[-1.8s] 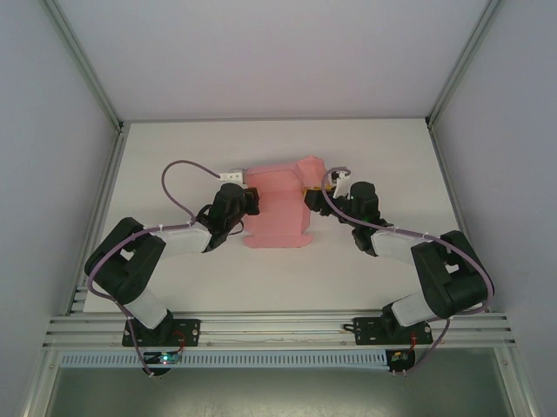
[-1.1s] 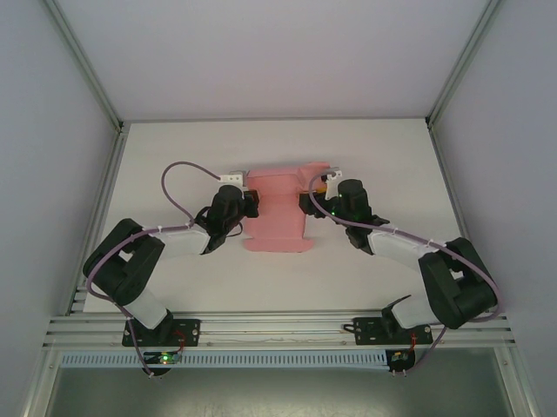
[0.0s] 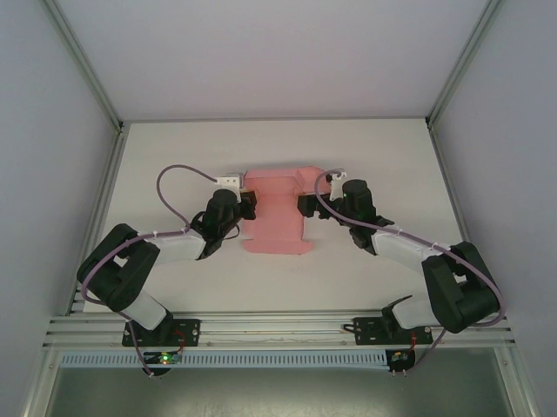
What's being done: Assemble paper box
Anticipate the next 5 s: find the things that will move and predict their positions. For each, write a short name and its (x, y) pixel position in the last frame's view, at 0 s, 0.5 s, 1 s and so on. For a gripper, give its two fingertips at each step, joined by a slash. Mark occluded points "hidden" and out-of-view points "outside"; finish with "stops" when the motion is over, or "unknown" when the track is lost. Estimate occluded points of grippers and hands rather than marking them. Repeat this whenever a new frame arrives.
robot's right gripper: (299, 195)/(324, 191) (304, 194)/(329, 189) (352, 188)/(382, 187) (326, 191)/(344, 183) (309, 199)/(323, 187) (301, 197)/(315, 187) (306, 190)/(325, 180) (297, 193)/(313, 182) (293, 190)/(310, 179) (302, 182)/(308, 179) (309, 170)/(310, 169)

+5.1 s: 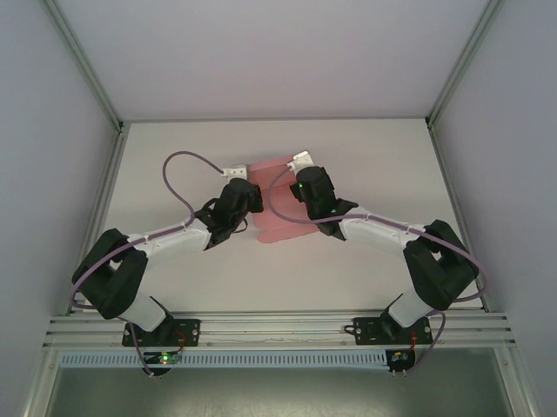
pink paper box: (282, 199) (284, 197) (286, 196) (282, 199) (278, 202) (275, 214) (259, 222) (261, 226) (269, 219) stops
robot's left gripper: (254, 188)/(255, 188) (254, 186)/(255, 186) (257, 189)/(257, 189) (254, 191)/(255, 191) (252, 192)/(252, 192) (272, 190)/(273, 191) (270, 193)/(270, 194) (277, 214)/(277, 214) (289, 208)/(288, 211) (299, 199)/(290, 218) (298, 170)/(296, 203)
robot's right gripper: (308, 167)/(309, 167) (311, 161)/(312, 161) (307, 167)/(310, 165) (301, 174)/(316, 166) (291, 182)/(316, 165) (319, 181)/(349, 169) (340, 196)/(372, 188) (344, 196)/(376, 190) (345, 198)/(377, 193) stops

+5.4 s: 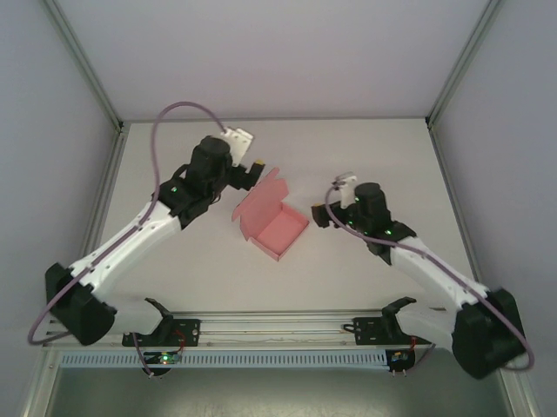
pink paper box: (271, 215) (273, 209) (276, 203) (279, 198) (284, 194) (285, 193) (284, 194) (284, 194) (284, 194) (285, 194) (285, 189)
robot's left gripper: (224, 144)/(257, 161) (179, 192)/(213, 189) (183, 197)/(216, 194) (181, 199)/(215, 196) (188, 197)/(221, 194) (197, 195)/(230, 194) (216, 188)/(245, 191) (242, 168)/(265, 178) (255, 175)/(266, 182) (260, 180)/(261, 180) (261, 174)/(262, 174)
robot's right gripper: (315, 204)/(342, 194) (291, 209)/(305, 200) (291, 210)/(298, 206) (303, 205)/(304, 205) (306, 206)/(307, 206) (305, 205)/(310, 206) (300, 190)/(328, 186) (301, 176)/(326, 166) (307, 178)/(321, 172) (310, 177)/(313, 176) (310, 173)/(311, 173)

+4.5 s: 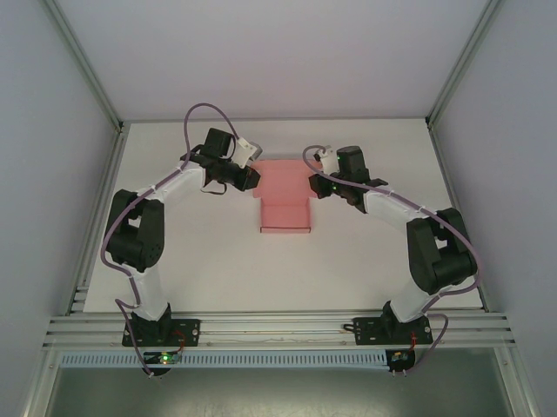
pink paper box: (285, 194) (285, 189) (285, 182) (283, 182) (282, 188) (281, 195) (280, 203) (280, 206) stops
robot's left gripper: (260, 180)/(261, 180) (262, 174)/(262, 174) (260, 169)/(261, 169) (257, 169)/(257, 169) (256, 177)/(257, 176) (256, 187)/(257, 187) (257, 202)/(259, 202) (255, 212)/(263, 213) (237, 212)/(266, 218) (227, 189)/(255, 184) (252, 203)/(270, 195)
robot's right gripper: (310, 177)/(313, 176) (310, 173)/(312, 172) (310, 165)/(310, 165) (303, 164)/(304, 164) (299, 172)/(301, 172) (299, 184)/(301, 184) (303, 198)/(304, 198) (304, 204)/(305, 204) stops

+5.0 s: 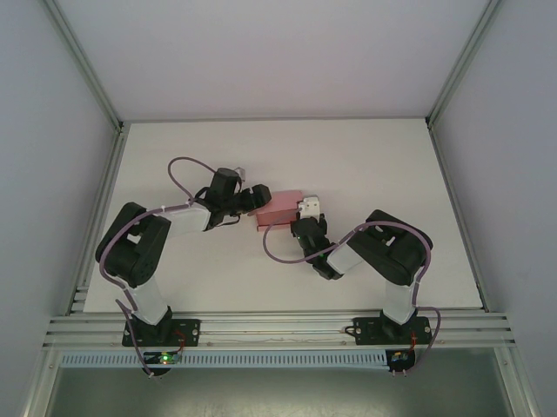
robot's left gripper: (252, 203)/(269, 195) (255, 204)/(269, 197) (258, 202)/(267, 197) (258, 201)/(267, 197) (259, 203)/(268, 199) (259, 204)/(268, 200) (261, 204)/(268, 201) (261, 204)/(268, 202) (261, 203)/(267, 201) (259, 203)/(262, 202) (256, 204)/(257, 203)
robot's right gripper: (302, 206)/(305, 205) (300, 206)/(303, 206) (296, 209)/(304, 208) (287, 215)/(305, 211) (289, 228)/(315, 220) (305, 229)/(333, 223) (321, 212)/(349, 210) (297, 205)/(314, 205) (300, 202)/(306, 203) (293, 196)/(314, 199) (291, 203)/(311, 209)

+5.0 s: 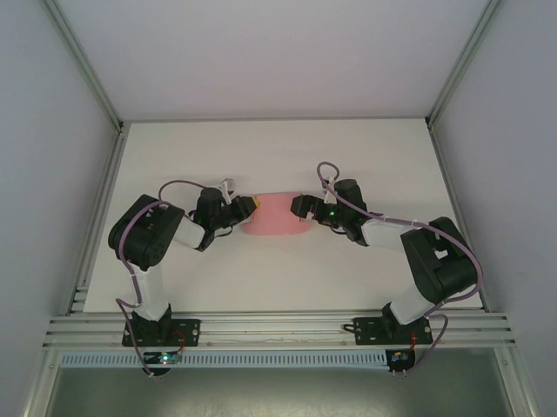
pink paper box: (277, 214) (277, 213) (278, 212) (287, 199) (296, 201) (297, 203) (293, 209) (285, 220) (282, 226) (287, 227) (288, 226)
robot's left gripper: (256, 204)/(257, 203) (255, 204)/(257, 203) (255, 204)/(259, 201) (261, 180)/(283, 195) (282, 203)/(291, 236) (281, 196)/(289, 221) (282, 200)/(287, 218) (279, 219)/(283, 233) (275, 223)/(277, 235) (280, 221)/(281, 233) (282, 221)/(284, 234)
robot's right gripper: (291, 203)/(311, 209) (285, 207)/(297, 215) (289, 205)/(294, 209) (299, 191)/(305, 195) (310, 194)/(315, 201) (307, 198)/(310, 208) (304, 191)/(311, 215) (328, 162)/(343, 175) (312, 189)/(333, 179) (303, 210)/(317, 197) (309, 211)/(319, 201)

